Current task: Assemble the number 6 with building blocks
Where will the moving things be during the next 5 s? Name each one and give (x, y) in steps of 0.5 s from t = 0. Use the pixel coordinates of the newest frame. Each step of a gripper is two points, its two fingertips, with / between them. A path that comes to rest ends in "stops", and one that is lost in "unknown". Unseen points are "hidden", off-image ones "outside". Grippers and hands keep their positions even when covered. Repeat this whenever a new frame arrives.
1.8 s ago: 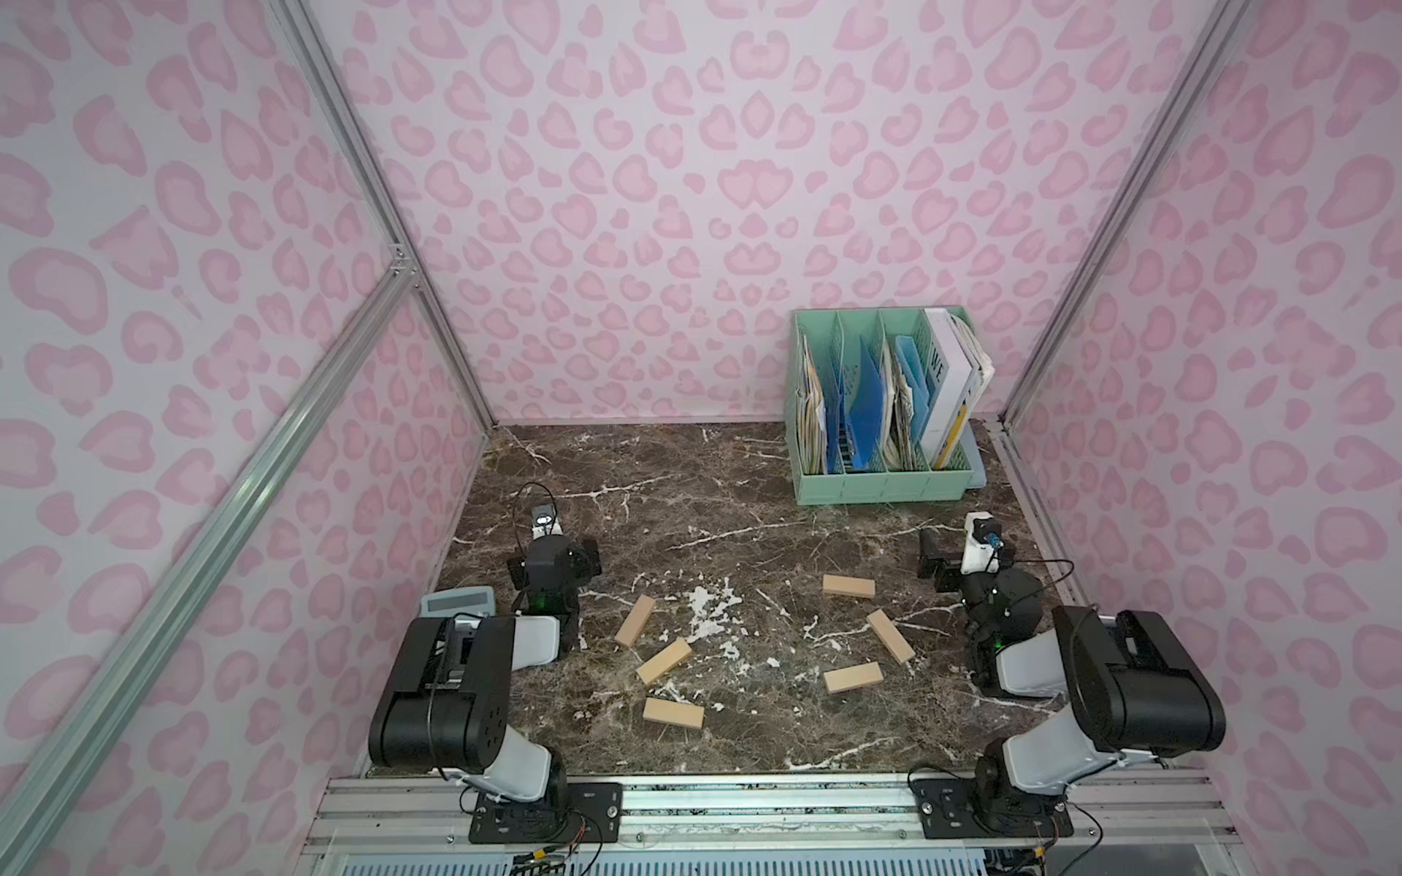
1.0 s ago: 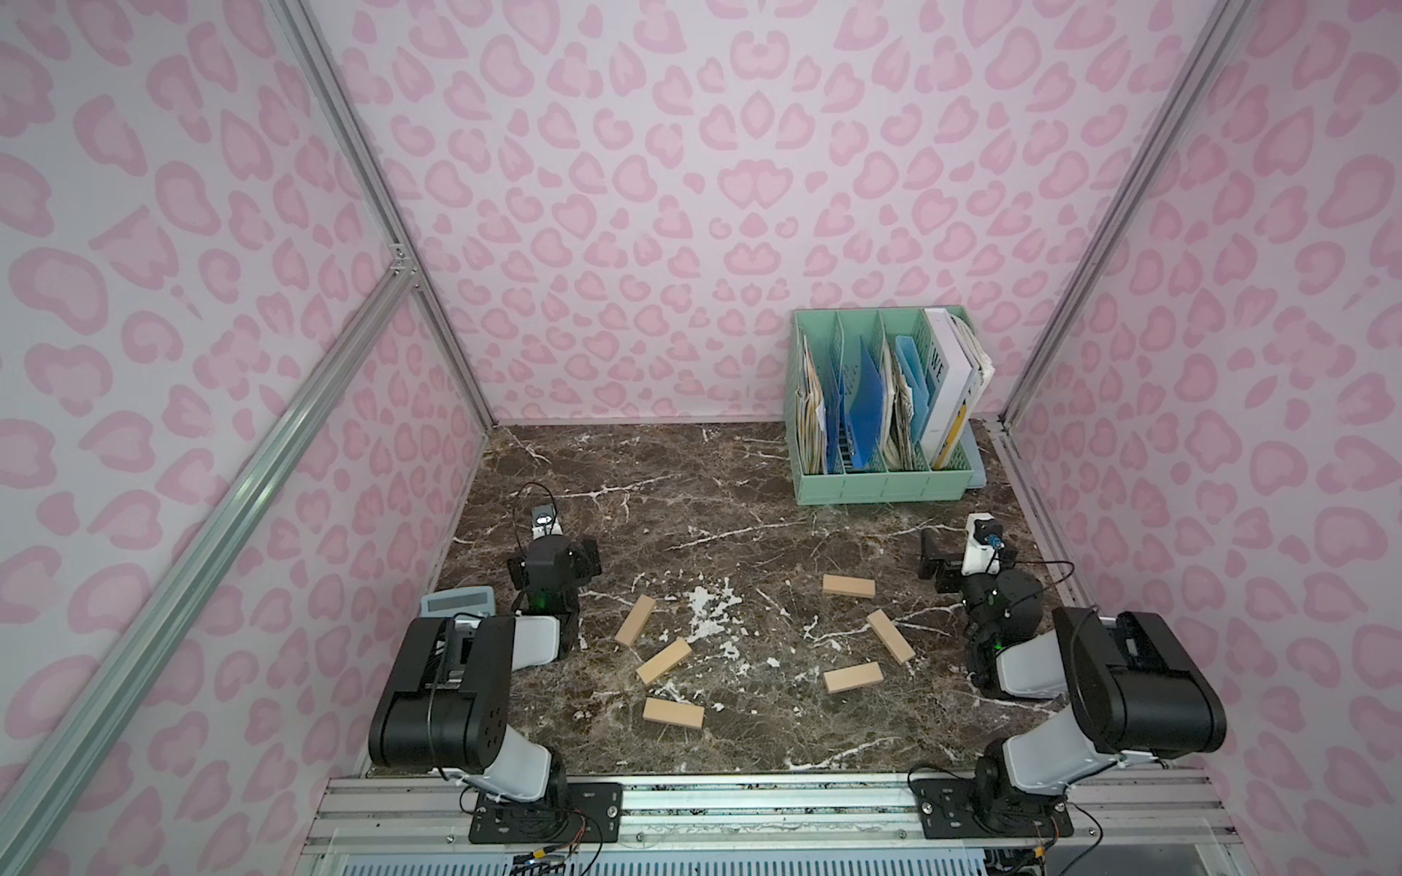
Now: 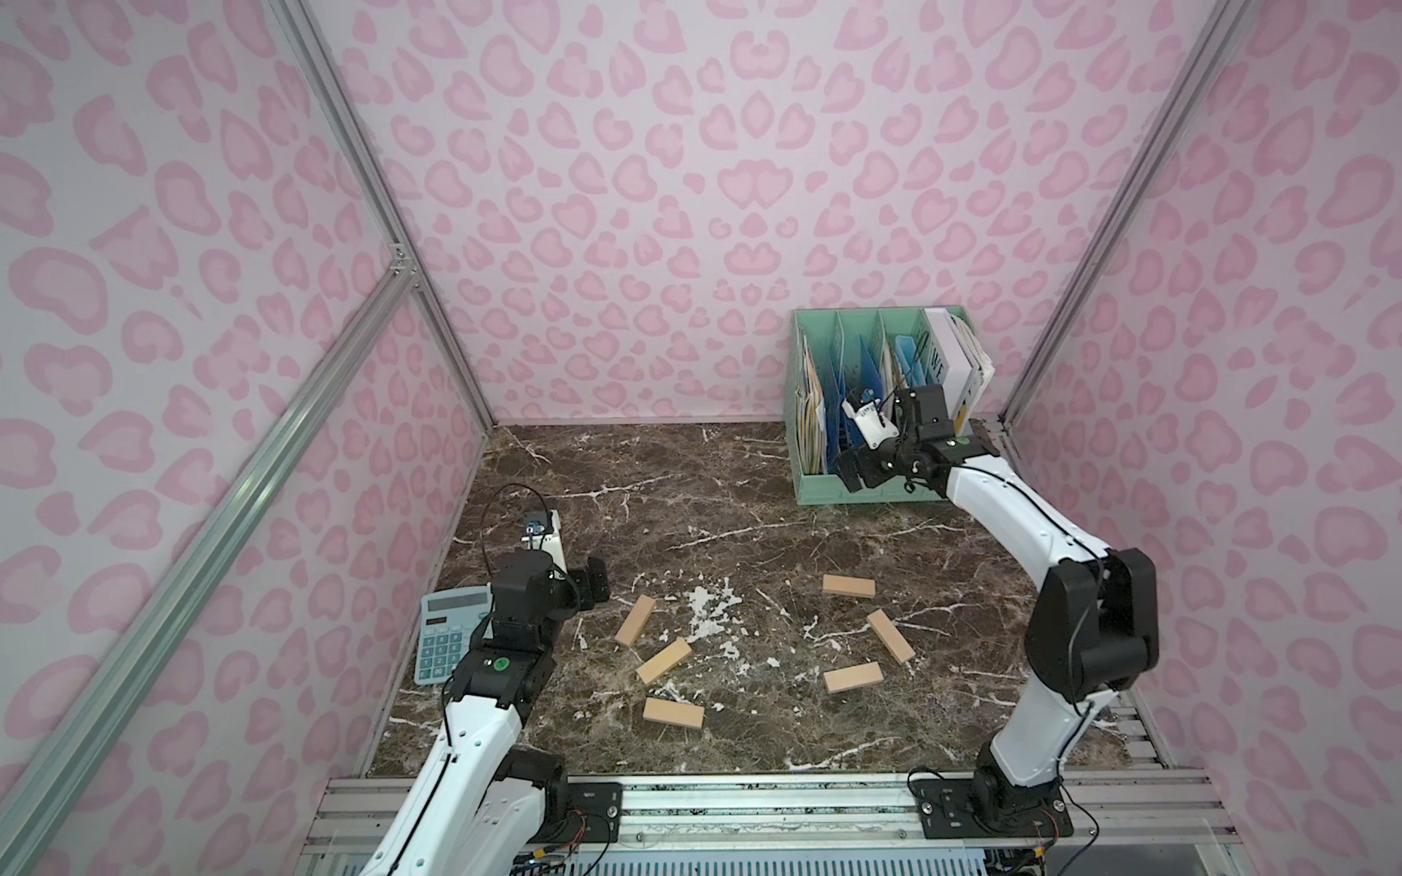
wooden block: (848, 585) (848, 585) hidden hidden (848, 584) (842, 581) (800, 581) (765, 583) (754, 586) stops
robot's left gripper: (542, 556)/(599, 551) (575, 578)/(632, 584) (593, 576)/(650, 588) (587, 579)/(645, 590) (581, 585)/(639, 596) (577, 588)/(635, 599) (575, 587)/(633, 597) (571, 590)/(630, 599) (574, 588)/(633, 598) (584, 576)/(635, 587) (633, 580)/(665, 607)
robot's right gripper: (832, 462)/(874, 440) (814, 564)/(841, 534) (836, 611)/(855, 574) (831, 592)/(845, 559) (840, 595)/(853, 565) (839, 587)/(843, 576) (783, 593)/(785, 579) (754, 591)/(754, 576) (749, 603)/(750, 578) (737, 578)/(748, 528) (779, 477)/(817, 444)

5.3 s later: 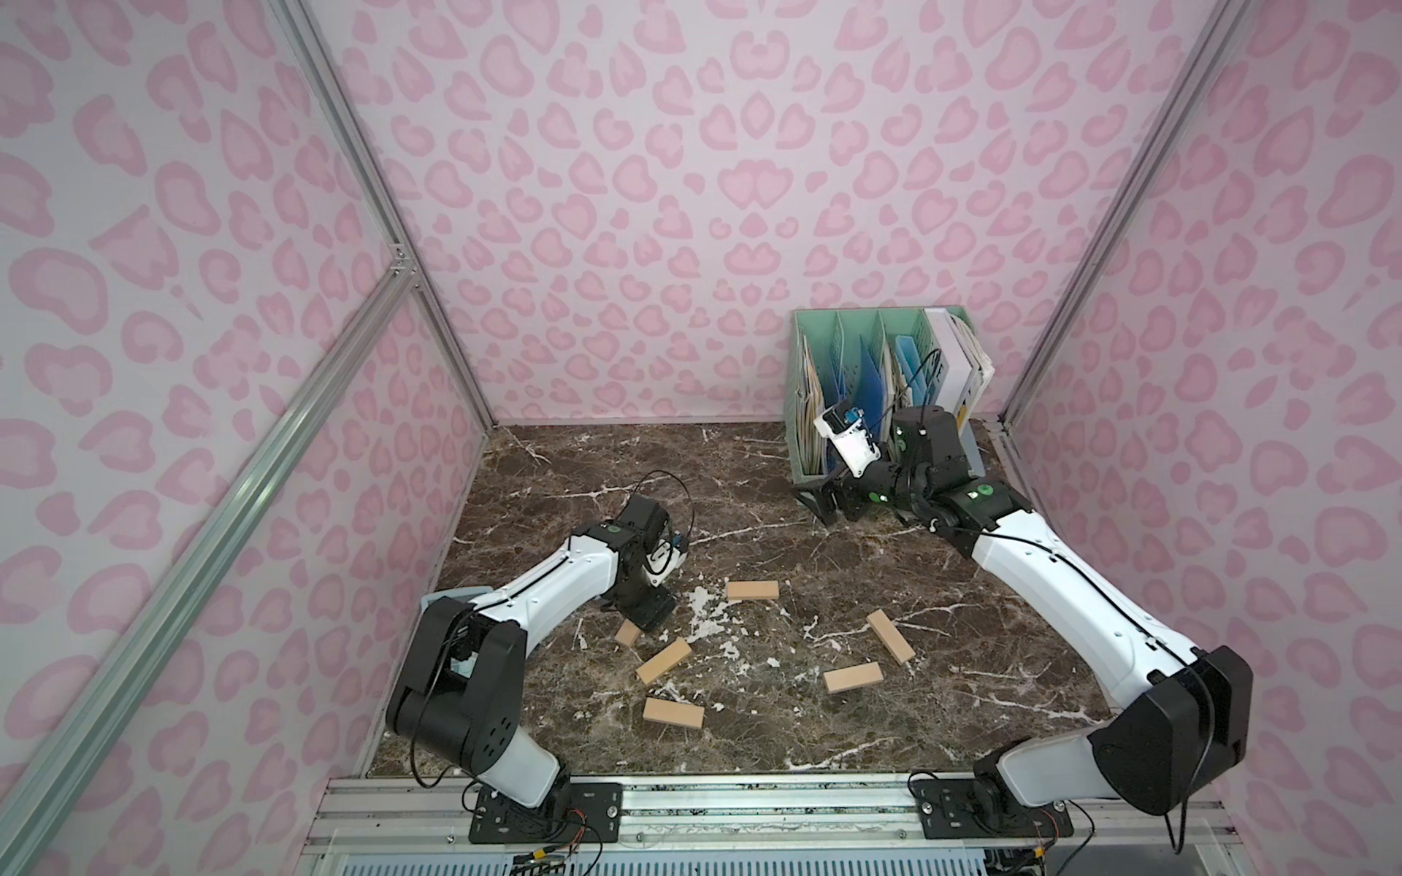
wooden block: (635, 620) (635, 620) (637, 618) (641, 615) (655, 611) (681, 607) (708, 602) (712, 605) stops
robot's left gripper: (631, 599)/(661, 623) (628, 607)/(654, 625) (631, 613)/(647, 624) (635, 614)/(647, 621) (654, 608)/(667, 612) (674, 603)/(689, 604) (702, 598)/(717, 598) (712, 603)/(726, 603) (712, 606)/(727, 606) (709, 605)/(732, 605) (687, 571)/(717, 567)
robot's right gripper: (792, 489)/(830, 455) (795, 493)/(833, 458) (799, 491)/(838, 453) (804, 493)/(844, 454) (809, 499)/(848, 459) (825, 507)/(867, 465) (830, 505)/(873, 463) (831, 505)/(874, 464) (833, 507)/(876, 465) stops

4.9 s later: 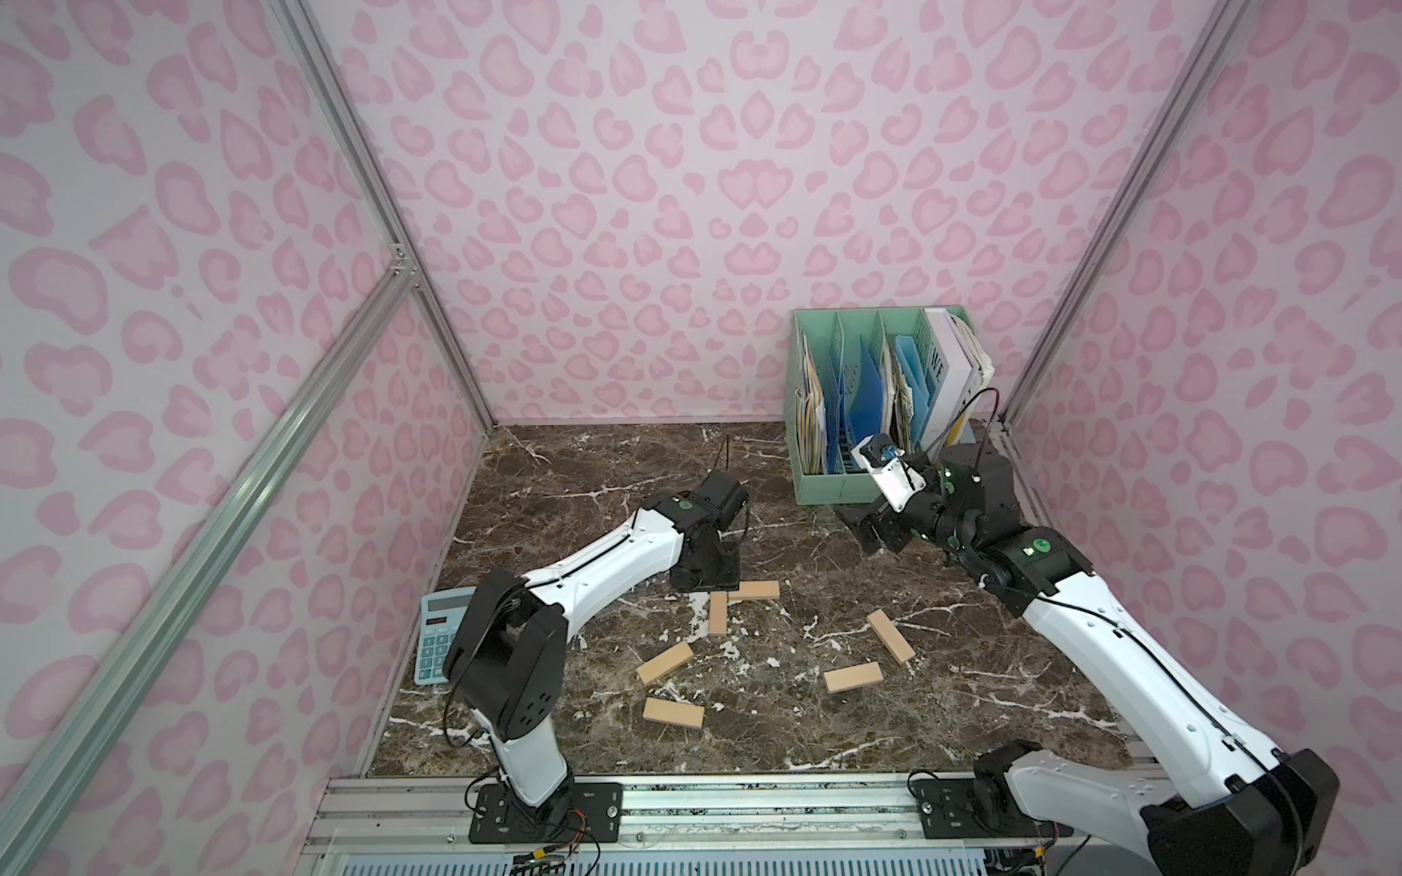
wooden block: (852, 677) (852, 677) (852, 677) (852, 677) (844, 669) (820, 656) (790, 643) (772, 637) stops
robot's left gripper: (702, 584)/(731, 582) (631, 538)/(664, 532) (623, 562)/(656, 556) stops
robot's right gripper: (838, 508)/(882, 466) (859, 638)/(876, 588) (853, 705)/(845, 655) (855, 701)/(847, 657) (844, 681)/(841, 662) (802, 660)/(799, 642) (776, 649)/(773, 631) (755, 646)/(752, 627) (764, 653)/(761, 629) stops

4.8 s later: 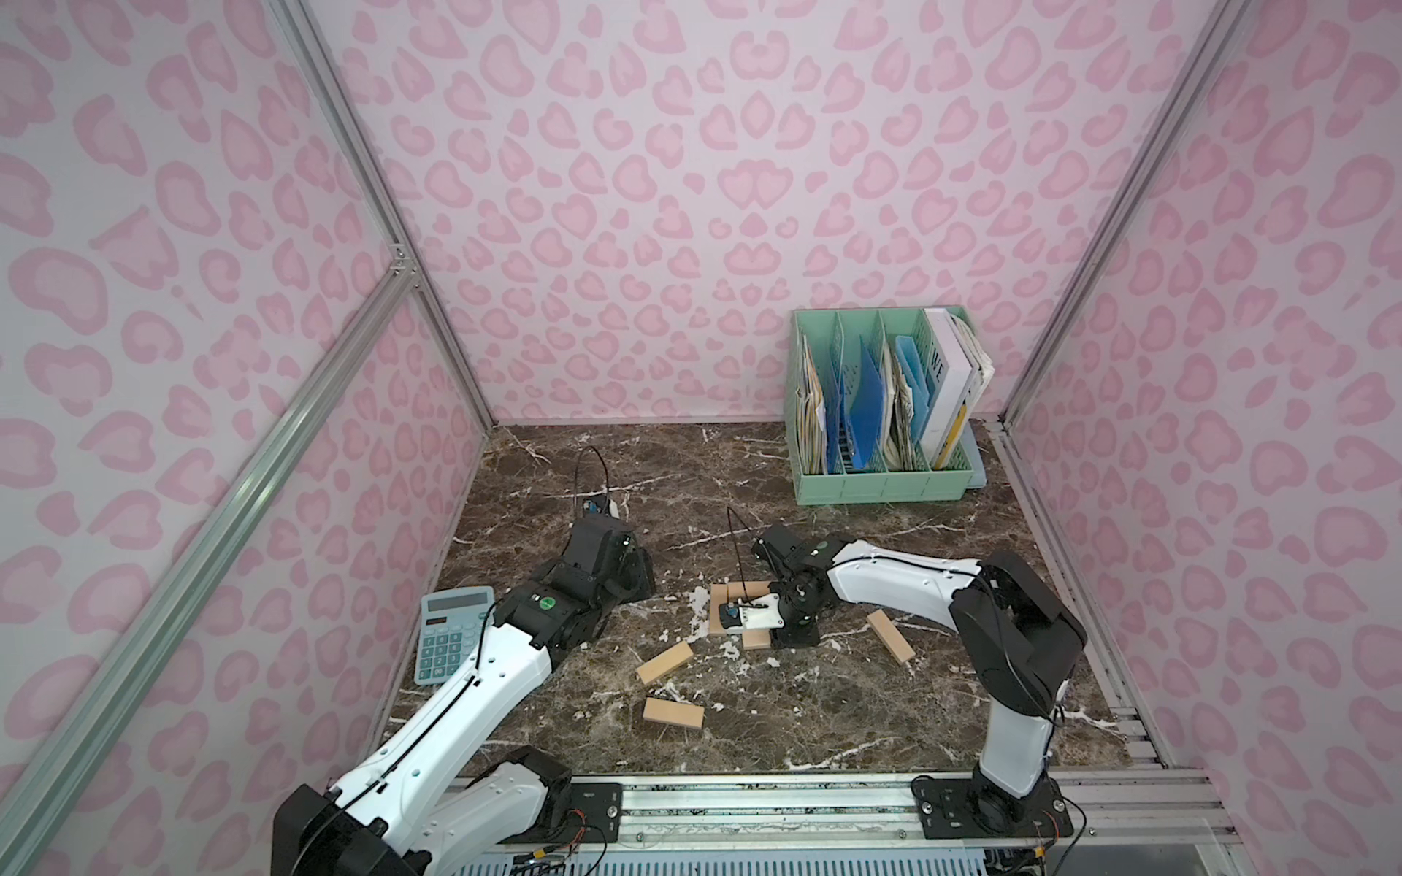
robot's right gripper: (772, 648)/(770, 632) (764, 650)/(762, 634) (761, 650)/(760, 634) (759, 652)/(758, 636) (756, 652)/(755, 636) (757, 663)/(756, 631) (792, 583)/(808, 548) (856, 625)/(880, 595) (872, 628)/(894, 606) (878, 650)/(900, 629) (880, 646)/(902, 627)

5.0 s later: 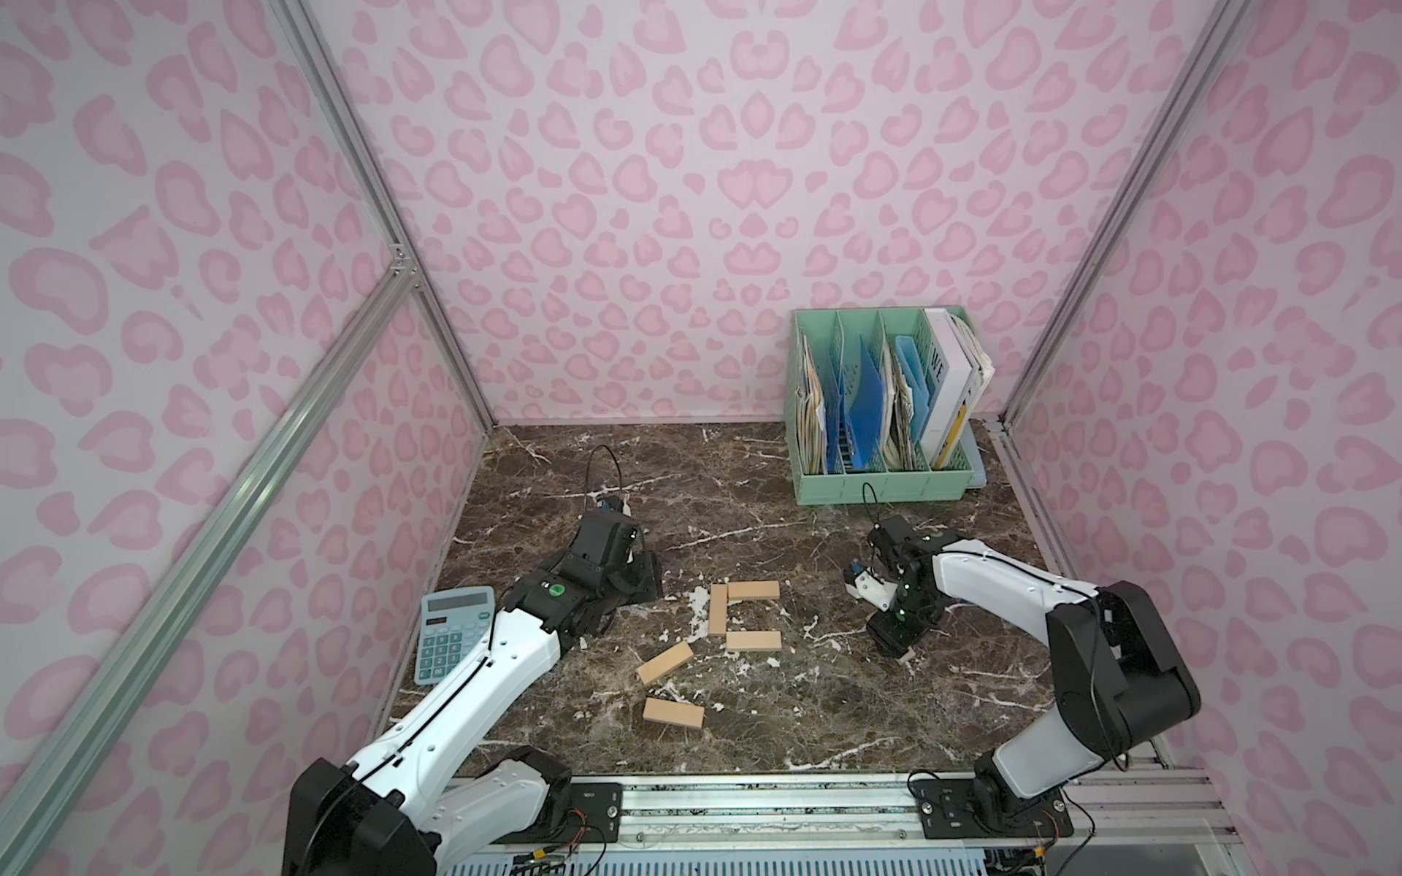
wooden block: (889, 637) (889, 637) (854, 617) (812, 634) (791, 678) (788, 688) (784, 685) stops
robot's right gripper: (880, 647)/(902, 627) (879, 643)/(892, 632) (851, 628)/(861, 617) (785, 638)/(800, 630) (781, 688)/(798, 685) (773, 694)/(789, 693) (771, 689)/(788, 687) stops

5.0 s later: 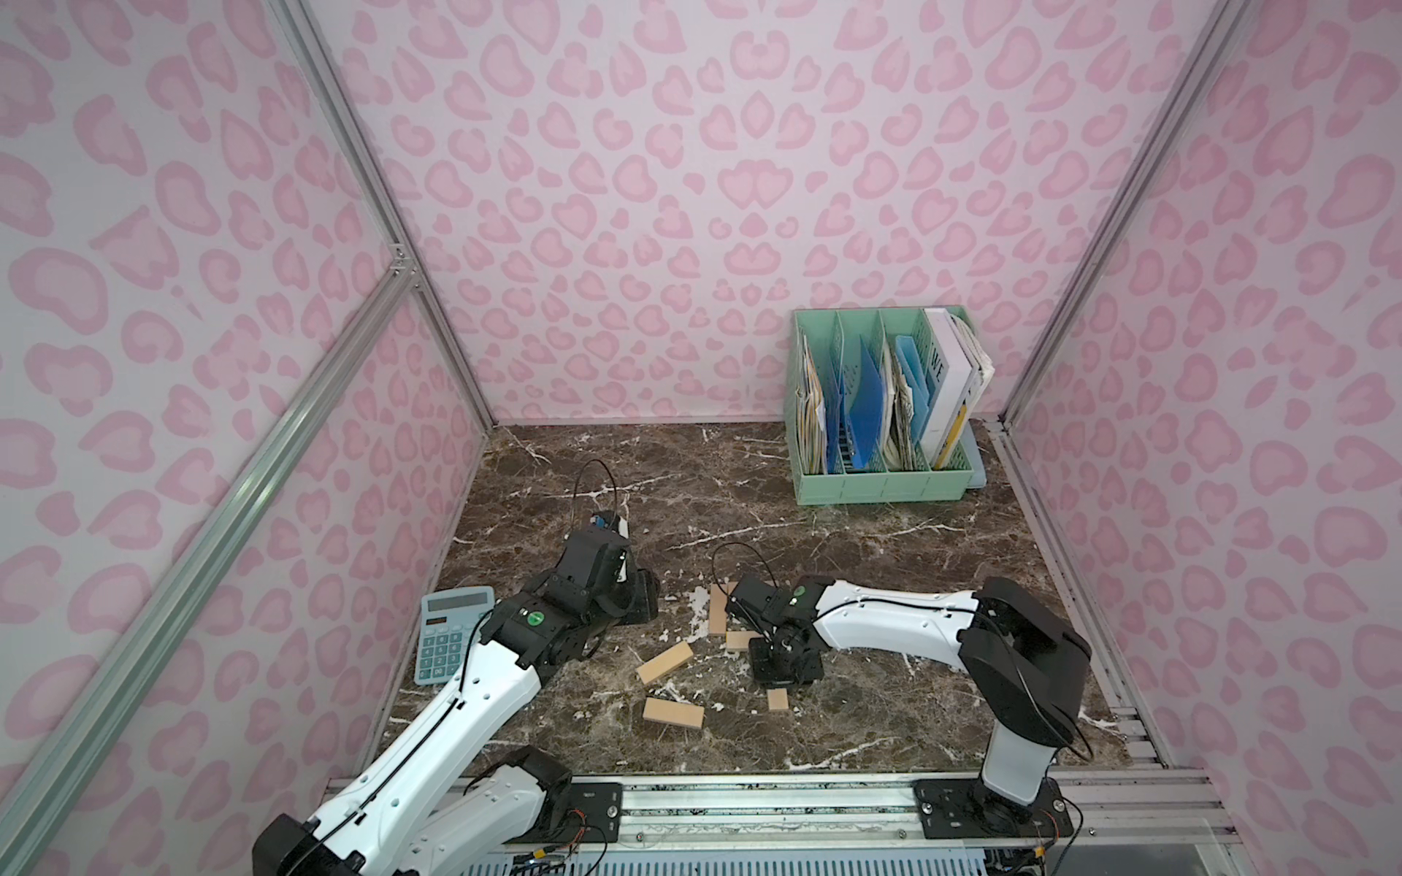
robot's left gripper: (627, 588)/(659, 585) (628, 589)/(660, 586) (629, 589)/(661, 585) (631, 587)/(663, 585) (660, 627)/(690, 654) (652, 658)/(669, 689) (666, 647)/(683, 672) (667, 650)/(683, 674) (659, 650)/(676, 673) (664, 655)/(678, 674) (660, 662)/(671, 676)
robot's right gripper: (763, 685)/(780, 685) (764, 682)/(781, 682) (763, 681)/(783, 681) (739, 639)/(781, 638) (832, 532)/(873, 542) (849, 537)/(888, 545) (851, 538)/(890, 546) (853, 542)/(891, 549) (853, 543)/(890, 550) (863, 539)/(901, 546) (869, 537)/(905, 544)

